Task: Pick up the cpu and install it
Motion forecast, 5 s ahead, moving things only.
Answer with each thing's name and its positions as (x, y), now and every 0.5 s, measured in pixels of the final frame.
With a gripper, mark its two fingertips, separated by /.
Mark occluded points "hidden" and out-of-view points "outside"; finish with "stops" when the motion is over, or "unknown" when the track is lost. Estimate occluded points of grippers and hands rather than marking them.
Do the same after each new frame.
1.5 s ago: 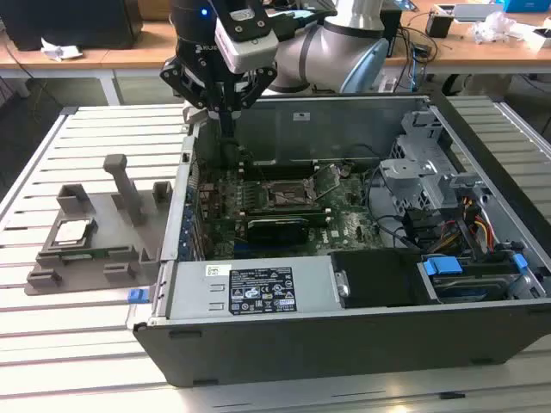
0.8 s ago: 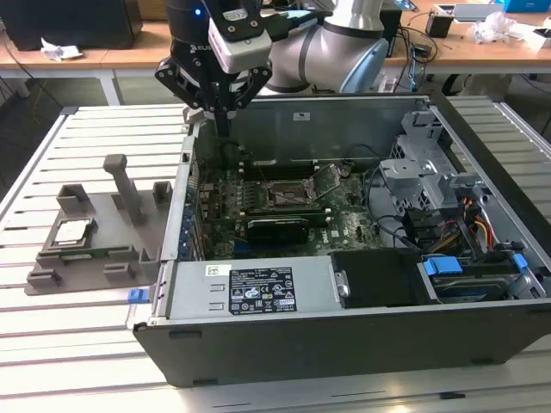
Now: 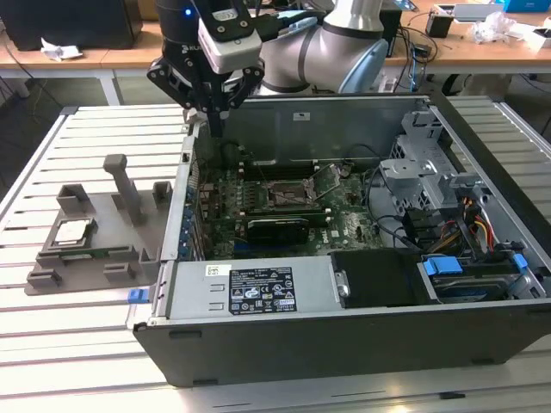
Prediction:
black two-finger gripper: (214, 136)/(220, 136) (209, 136)/(215, 136) (204, 137)/(210, 137) (197, 137)/(203, 137) (191, 137)/(197, 137) (186, 137)/(192, 137) (180, 138)/(186, 138) (175, 138)/(181, 138) (171, 138)/(177, 138) (164, 138)/(170, 138) (158, 139)/(164, 139)

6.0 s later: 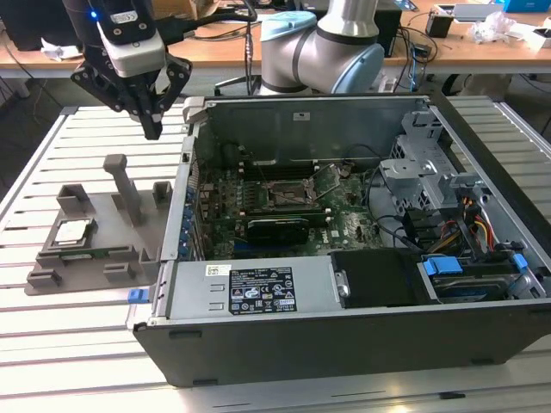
black two-finger gripper: (149, 139)/(156, 139) (145, 139)/(152, 139) (142, 139)/(148, 139) (139, 139)/(146, 139) (136, 139)/(142, 139) (133, 139)/(140, 139) (131, 140)/(137, 140) (128, 140)/(134, 140) (125, 140)/(131, 140) (122, 140)/(128, 140) (118, 140)/(125, 140)

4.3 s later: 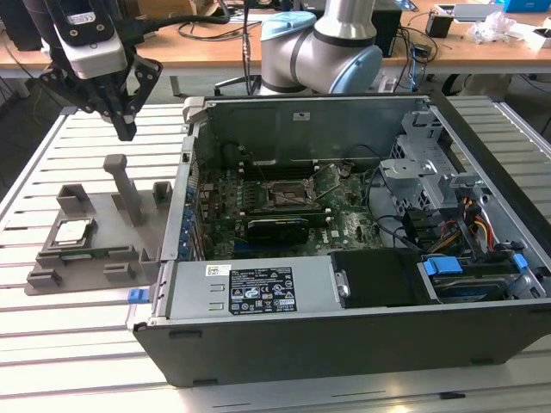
black two-finger gripper: (123, 140)/(129, 140) (119, 140)/(126, 140) (116, 140)/(122, 140) (112, 141)/(118, 141) (107, 141)/(113, 141) (102, 141)/(108, 141) (98, 141)/(105, 141) (95, 141)/(101, 141) (92, 141)/(98, 141) (89, 142)/(95, 142) (86, 142)/(92, 142)

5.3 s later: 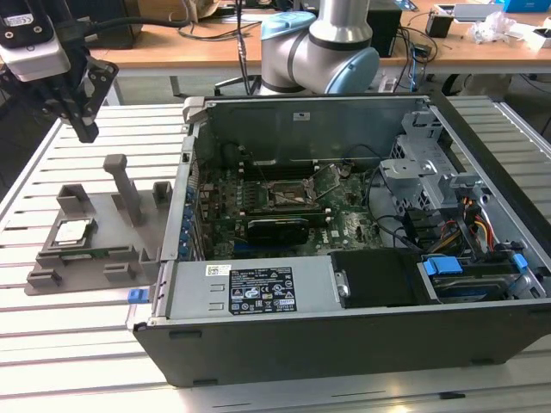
black two-finger gripper: (84, 142)/(90, 142) (79, 142)/(86, 142) (76, 142)/(82, 142) (73, 142)/(79, 142) (69, 143)/(76, 143) (66, 143)/(72, 143) (62, 143)/(68, 143) (58, 143)/(64, 143) (55, 143)/(61, 143) (51, 143)/(57, 143) (48, 144)/(54, 144)

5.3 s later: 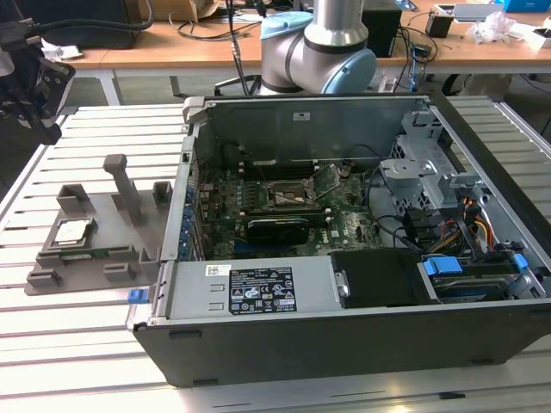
black two-finger gripper: (47, 144)/(53, 144) (41, 144)/(47, 144) (35, 144)/(41, 144) (29, 144)/(36, 144) (25, 145)/(31, 145) (21, 145)/(27, 145) (17, 145)/(24, 145) (14, 145)/(20, 145) (10, 145)/(17, 145) (7, 145)/(13, 145) outside

